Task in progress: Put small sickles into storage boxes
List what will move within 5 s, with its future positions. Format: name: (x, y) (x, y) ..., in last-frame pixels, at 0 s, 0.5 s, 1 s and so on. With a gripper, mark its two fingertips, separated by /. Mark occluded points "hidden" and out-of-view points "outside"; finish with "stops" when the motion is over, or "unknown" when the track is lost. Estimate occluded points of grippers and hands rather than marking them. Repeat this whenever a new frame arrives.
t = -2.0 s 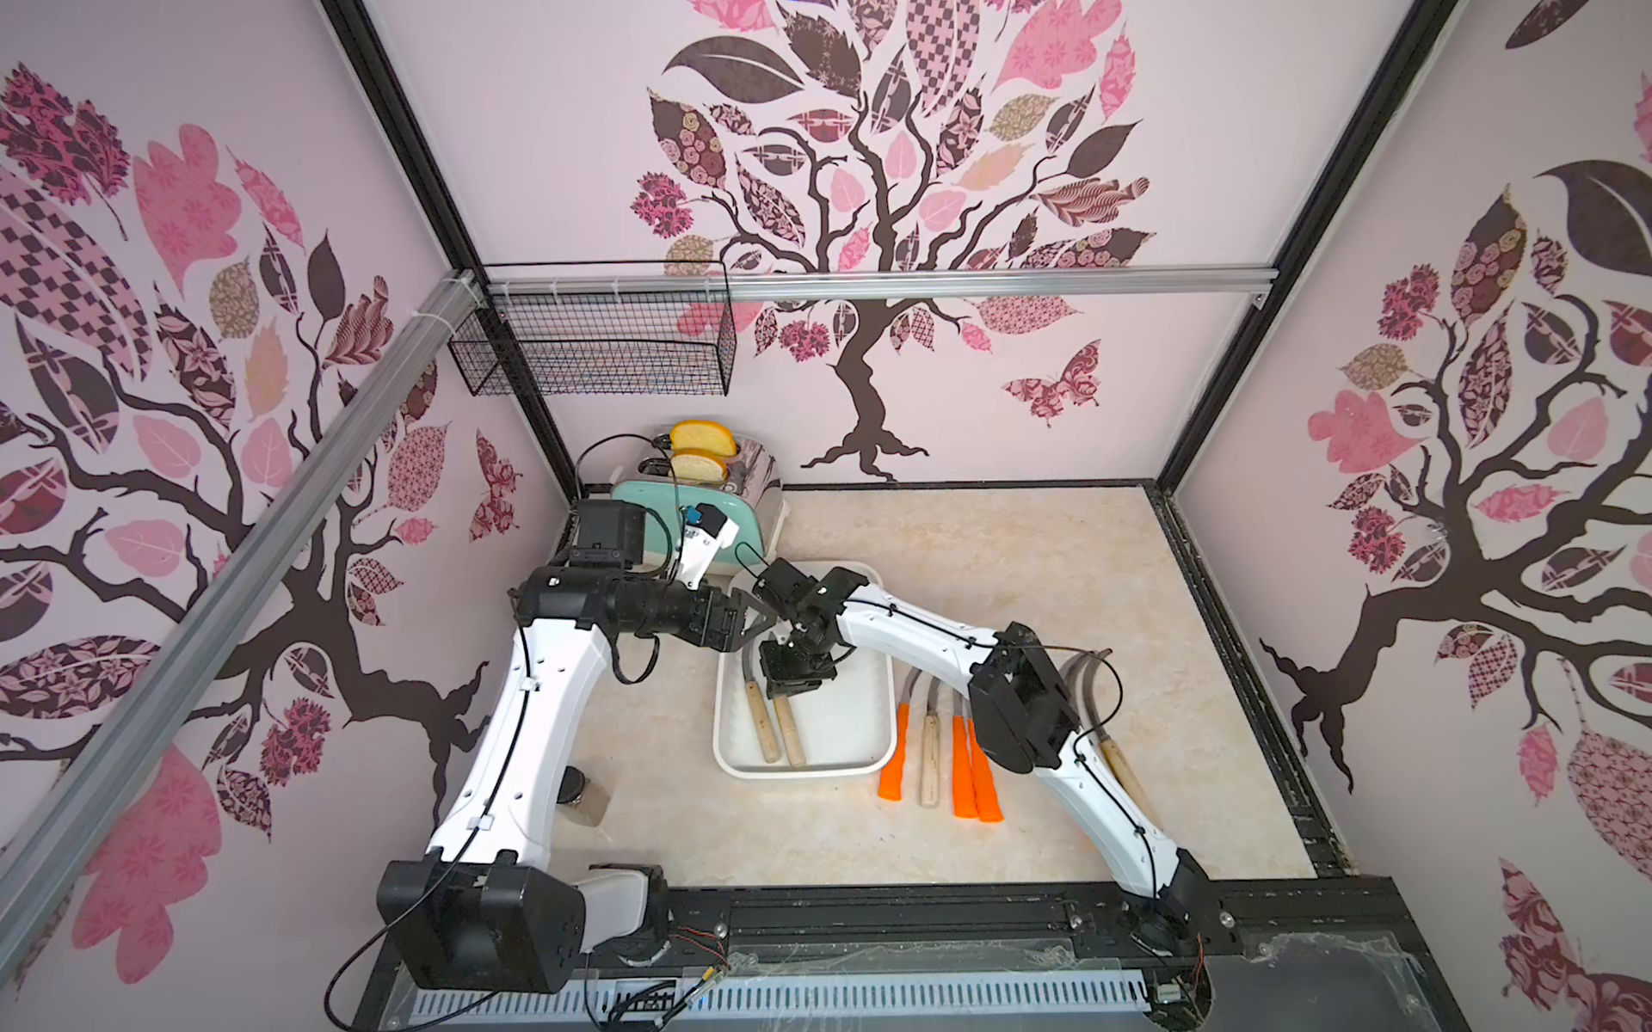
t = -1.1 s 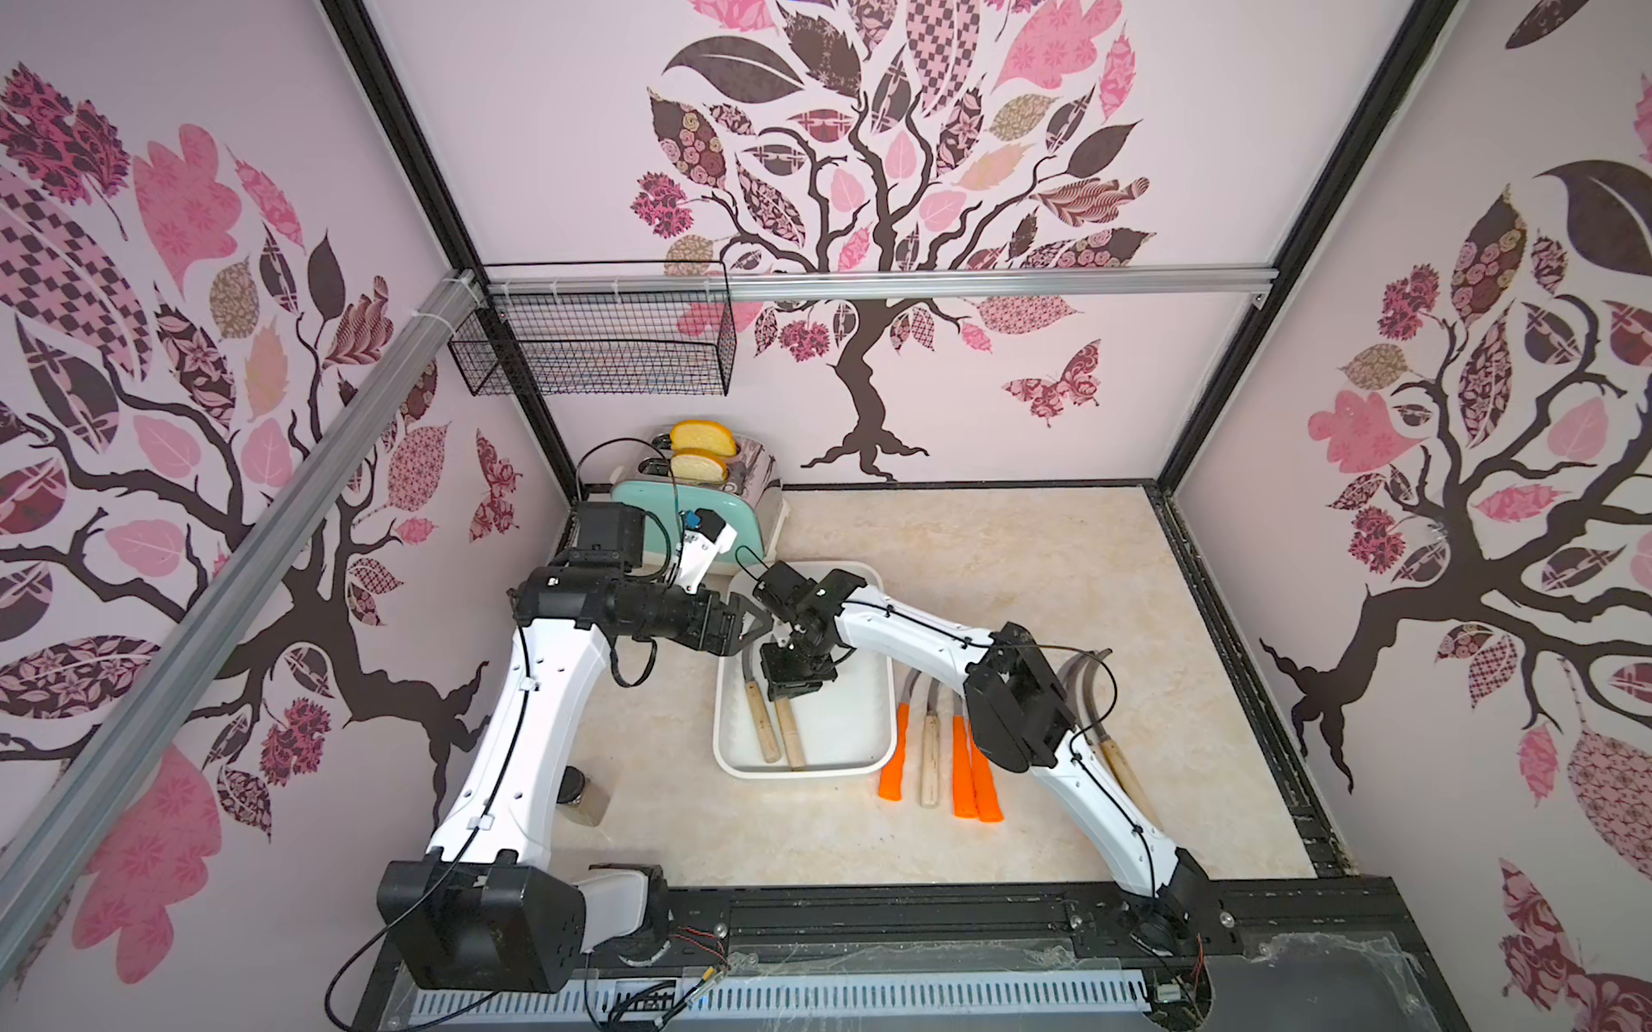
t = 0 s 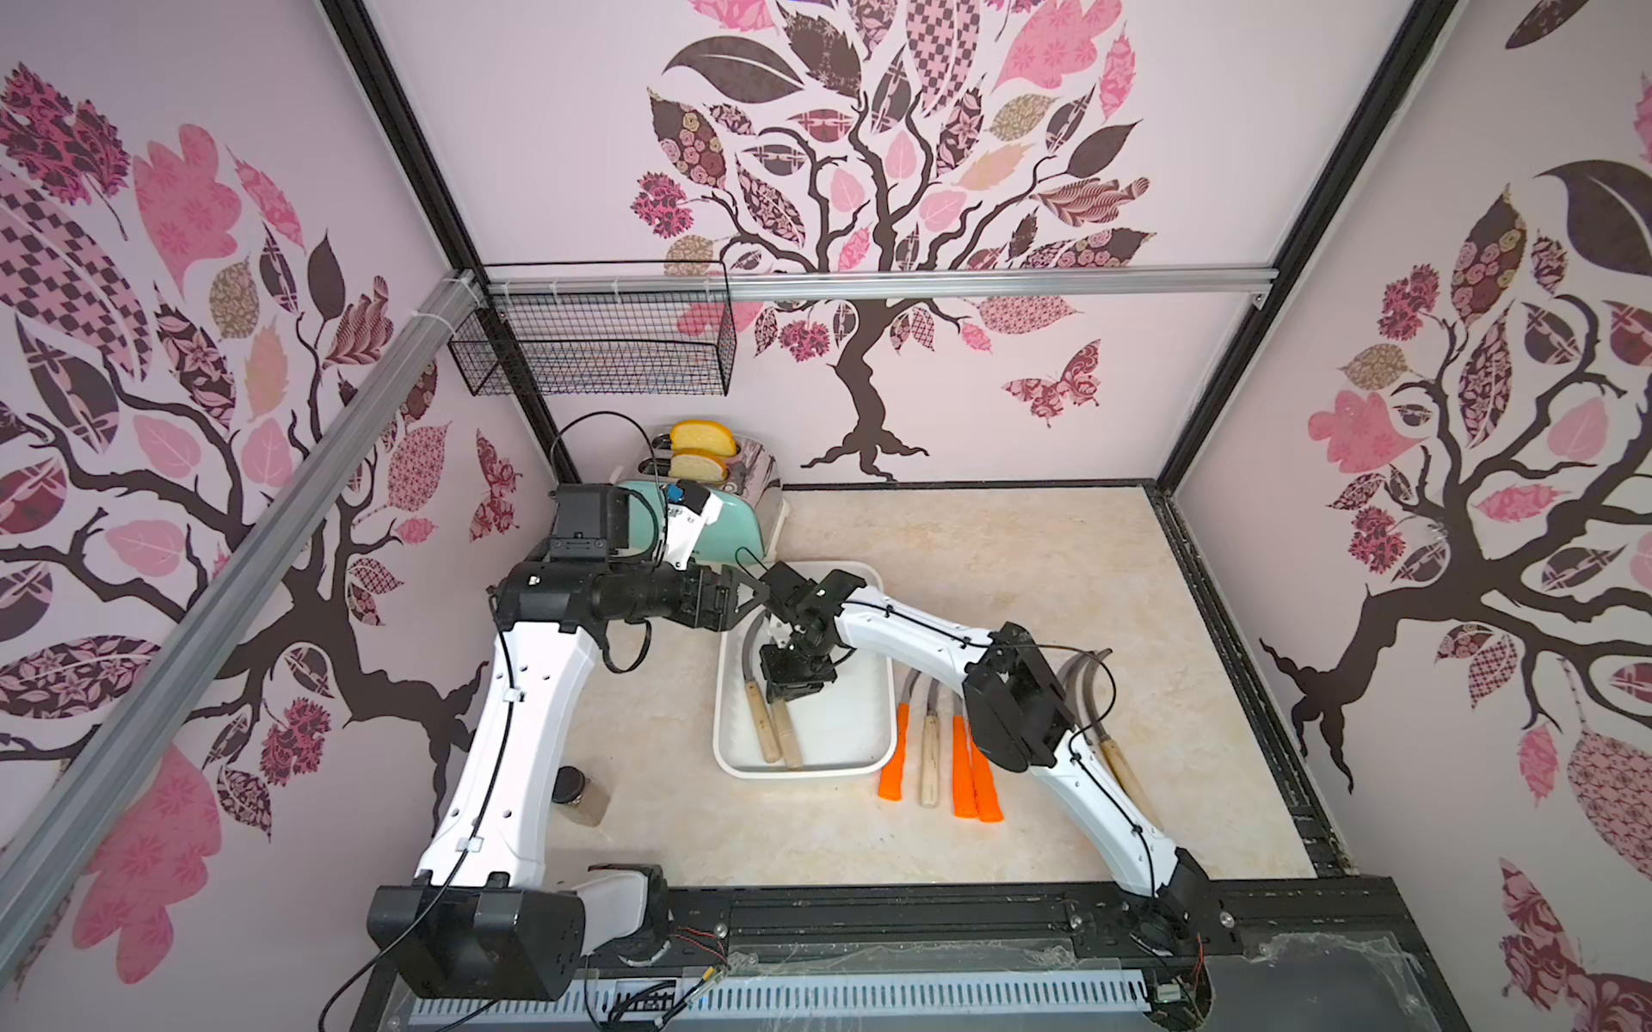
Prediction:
robot's left gripper: (717, 580)/(766, 593) (717, 571)/(766, 584) (713, 566)/(764, 579) (715, 567)/(765, 580) (770, 597)/(811, 620) (794, 610)/(832, 636) (793, 603)/(834, 631) (791, 604)/(832, 632) (789, 604)/(832, 631) (764, 589)/(810, 609) (764, 590)/(810, 610)
robot's right gripper: (768, 699)/(783, 697) (766, 700)/(784, 698) (782, 678)/(800, 677) (793, 638)/(811, 638) (878, 595)/(897, 596) (960, 683)/(979, 687) (992, 700)/(1010, 706) (1020, 704)/(1039, 709) (994, 729)/(1013, 732) (976, 744)/(995, 745) (968, 741)/(988, 743)

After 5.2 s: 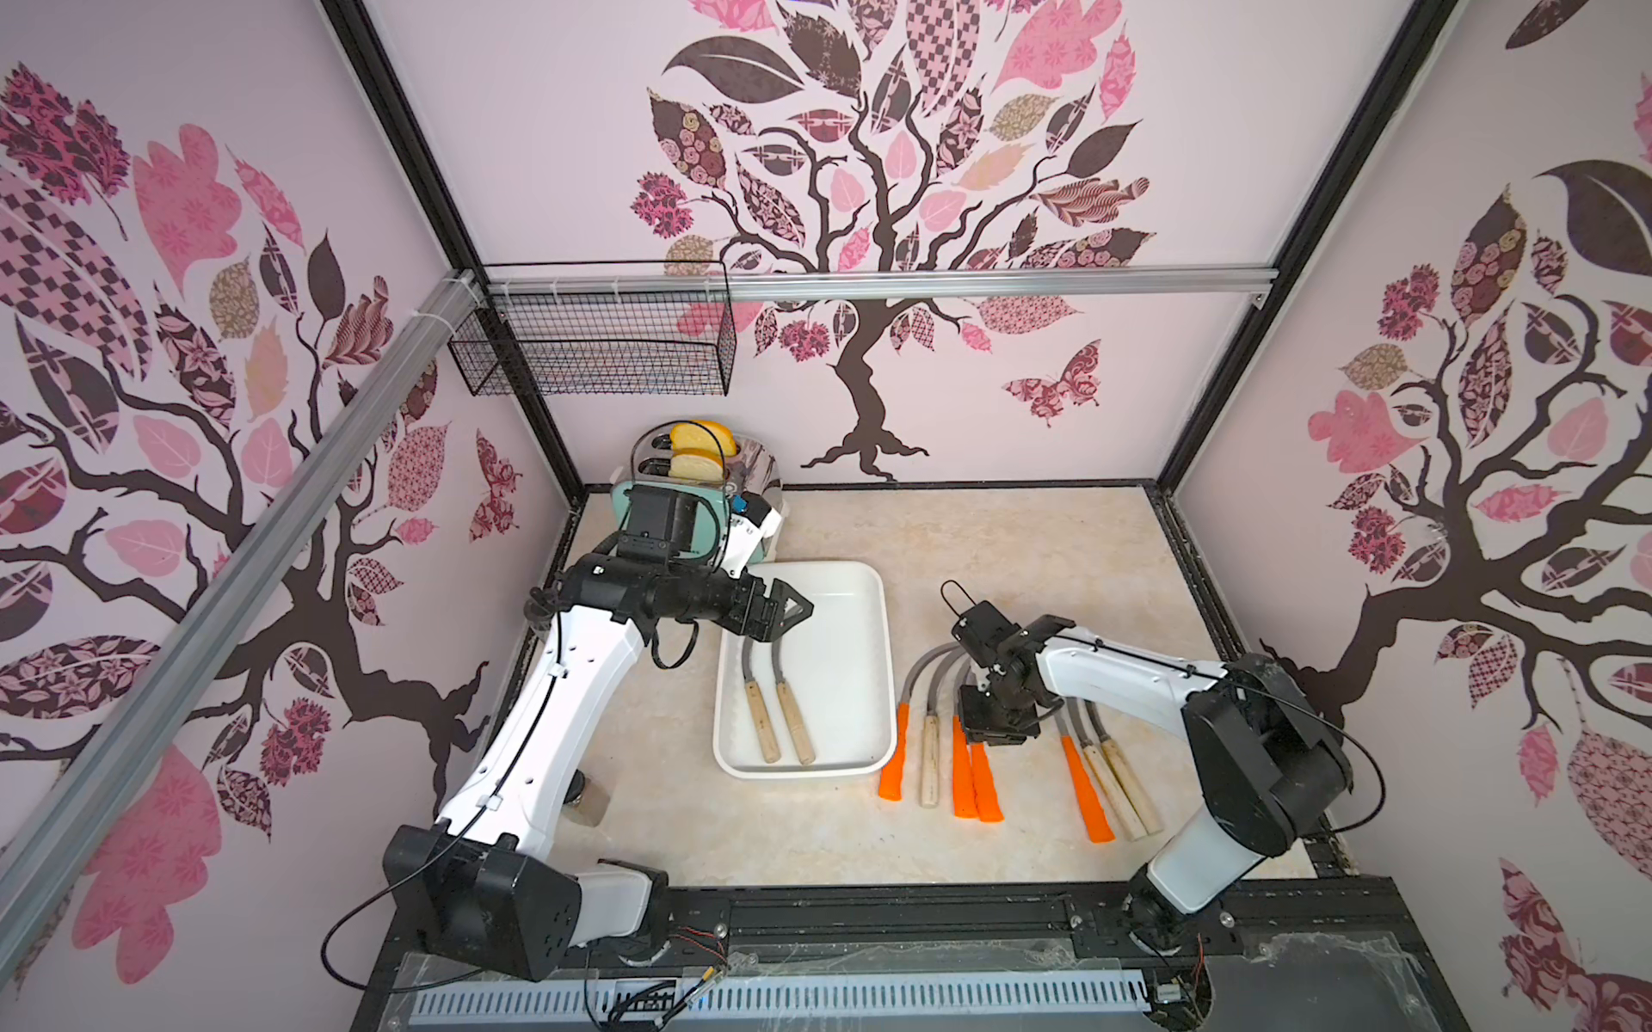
robot's right gripper: (967, 741)/(987, 742) (968, 745)/(988, 746) (973, 750)/(993, 750) (976, 751)/(995, 751) (978, 751)/(994, 751) (981, 751)/(993, 751) (981, 751)/(993, 751) (982, 751)/(994, 750) (992, 749)/(1004, 749) (1000, 745)/(1013, 745) (993, 723)/(1005, 723)

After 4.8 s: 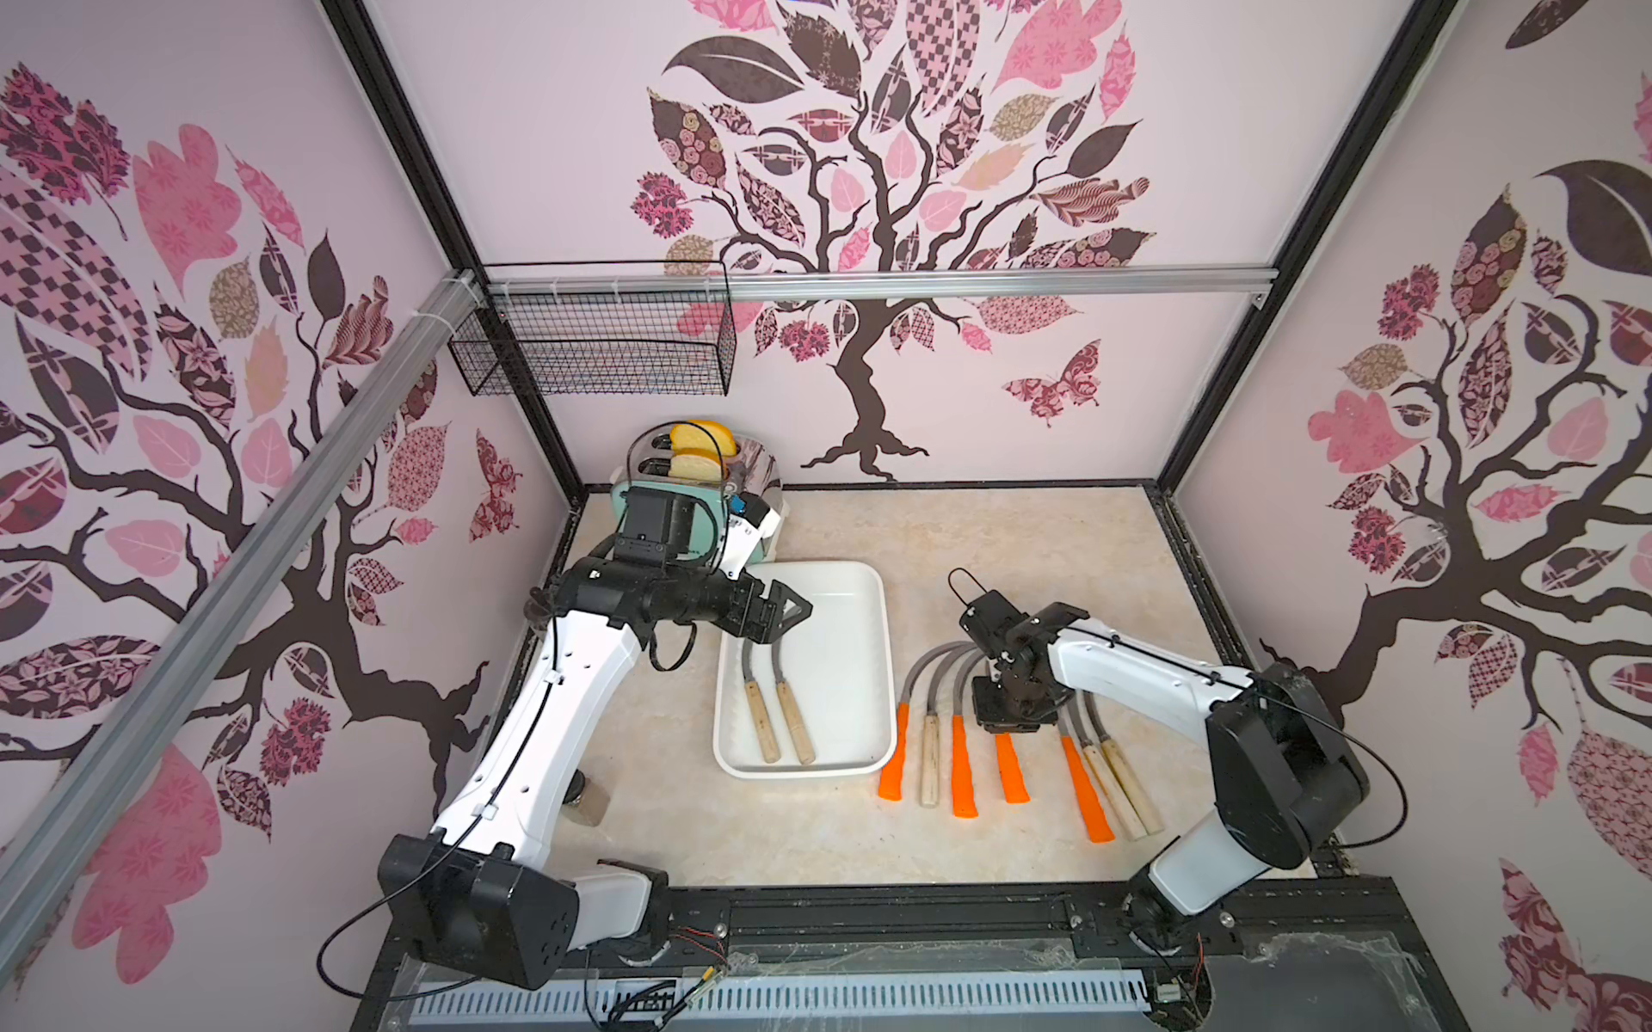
orange-handled sickle: (1001, 720) (994, 702) (973, 673) (939, 650) (883, 640) (848, 642) (827, 659) (819, 678) (809, 685) stops
robot's right gripper: (994, 728)/(1006, 728) (983, 708)/(995, 709) (961, 677)/(972, 677) (924, 656)/(935, 657) (869, 644)/(880, 643) (828, 647)/(839, 646) (814, 673)/(825, 672) (810, 690)/(821, 689) (796, 694)/(807, 693) stops

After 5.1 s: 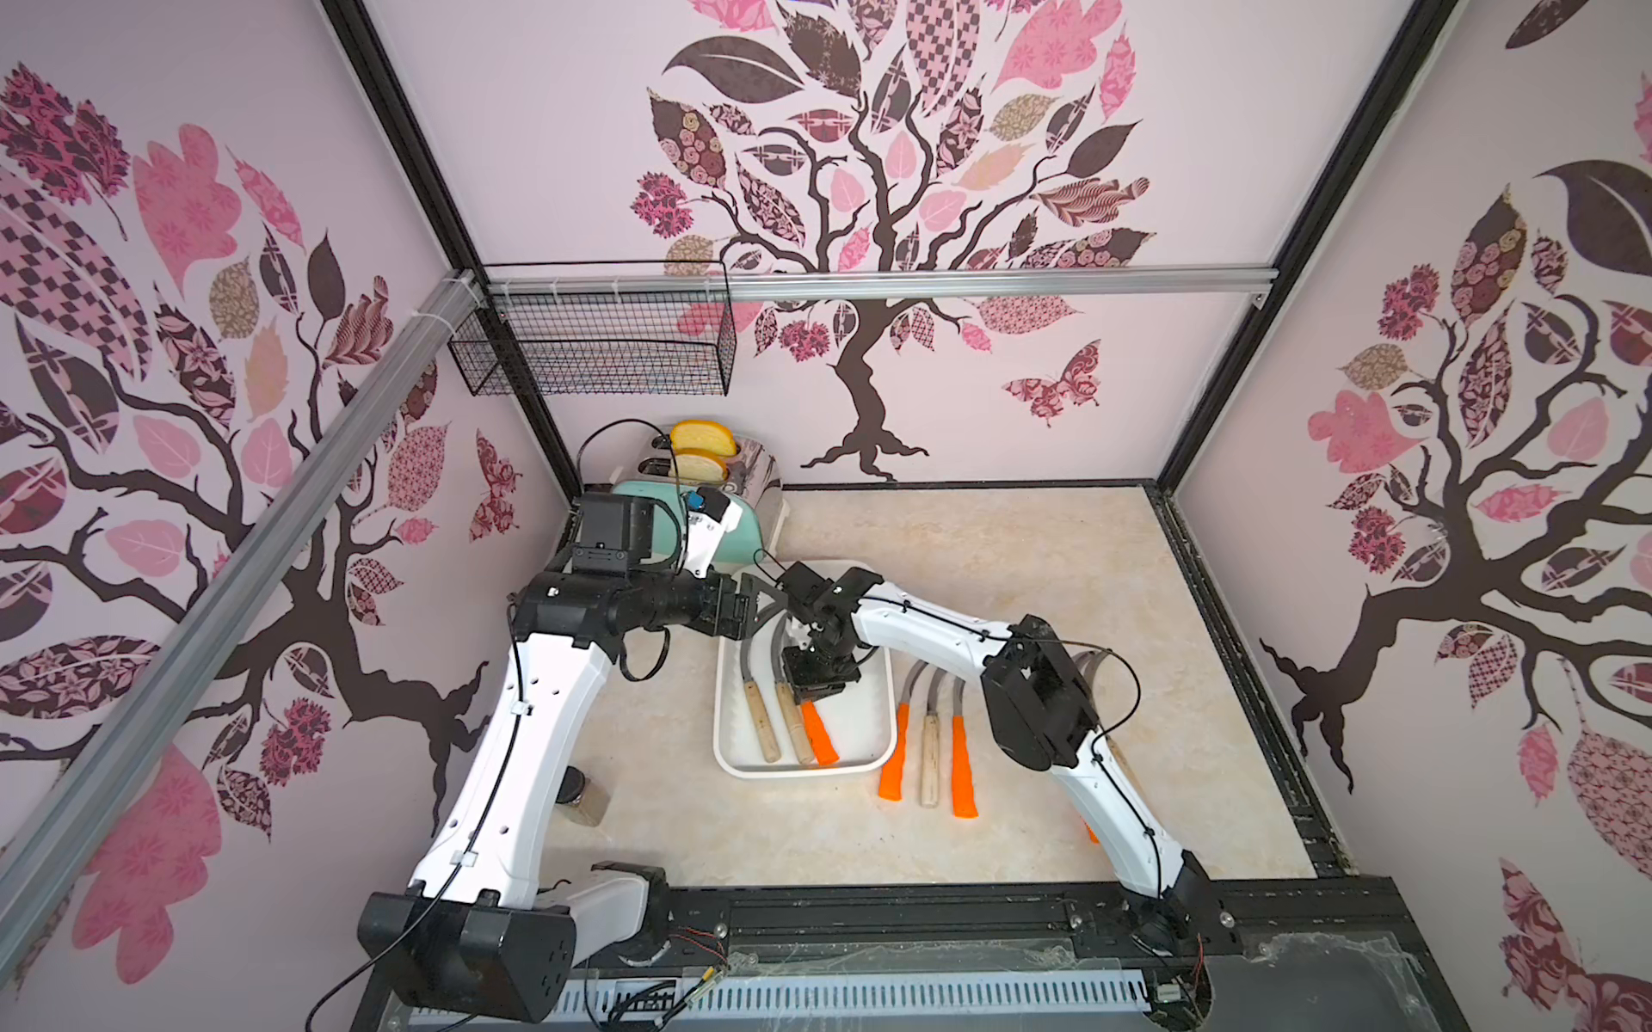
robot's left gripper: (734, 586)/(784, 601) (734, 586)/(784, 601) (734, 586)/(784, 601) (734, 586)/(784, 601) (740, 586)/(788, 603) (772, 597)/(818, 623) stops
robot's right gripper: (796, 701)/(807, 699) (798, 702)/(811, 699) (798, 698)/(814, 695) (808, 682)/(825, 679) (836, 620)/(854, 618) (920, 621)/(939, 621) (979, 651)/(998, 654) (977, 662)/(1021, 670) (991, 652)/(1055, 666) (1003, 660)/(1068, 676) (985, 681)/(1028, 692)

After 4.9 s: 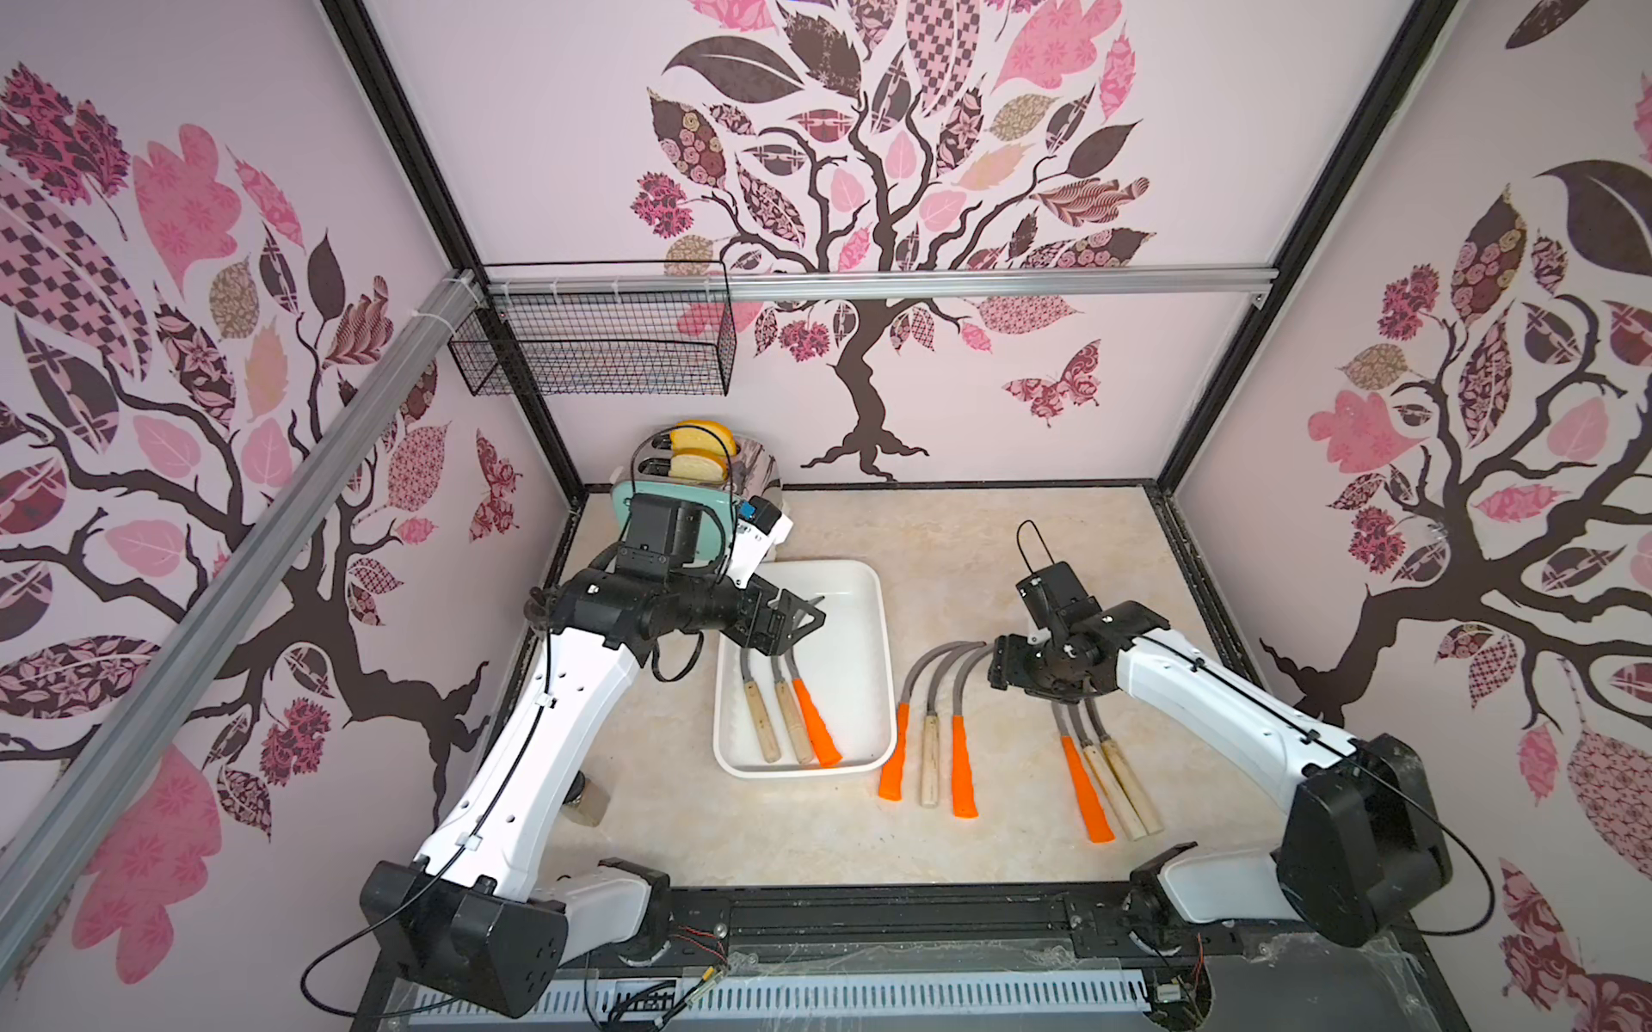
orange-handled sickle: (1076, 753) (1076, 753) (1076, 753) (1076, 753) (1076, 753) (1074, 753) (1069, 752) (1064, 751) (1040, 742) (1024, 735) (1017, 733)
robot's right gripper: (990, 675)/(1034, 686) (986, 699)/(1030, 710) (1004, 695)/(1052, 708) (1018, 708)/(1068, 721) (1030, 738)/(1083, 753) (1027, 743)/(1081, 758) (1023, 748)/(1073, 763) (1021, 747)/(1064, 760) (999, 743)/(1038, 749) (990, 739)/(1024, 743) (995, 740)/(1020, 743)

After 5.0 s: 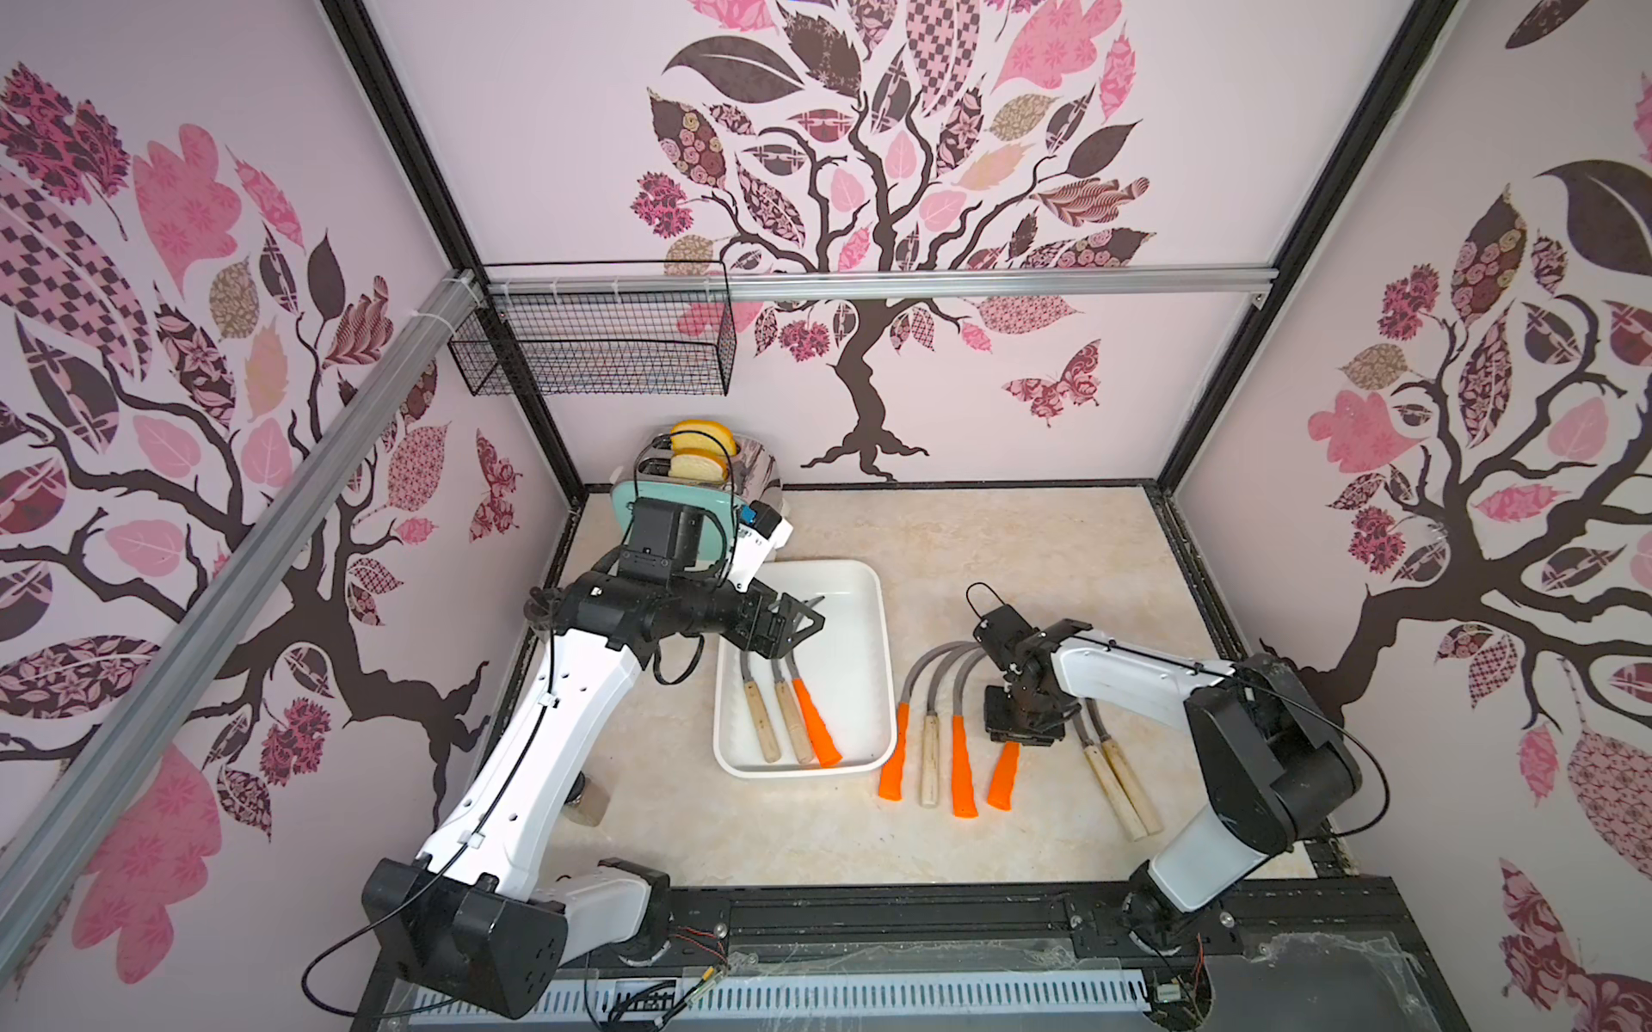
robot's left gripper: (776, 597)/(821, 623) (776, 596)/(821, 622) (776, 596)/(821, 622) (776, 595)/(821, 622) (776, 595)/(821, 622) (775, 595)/(821, 622) (784, 622)/(825, 650) stops

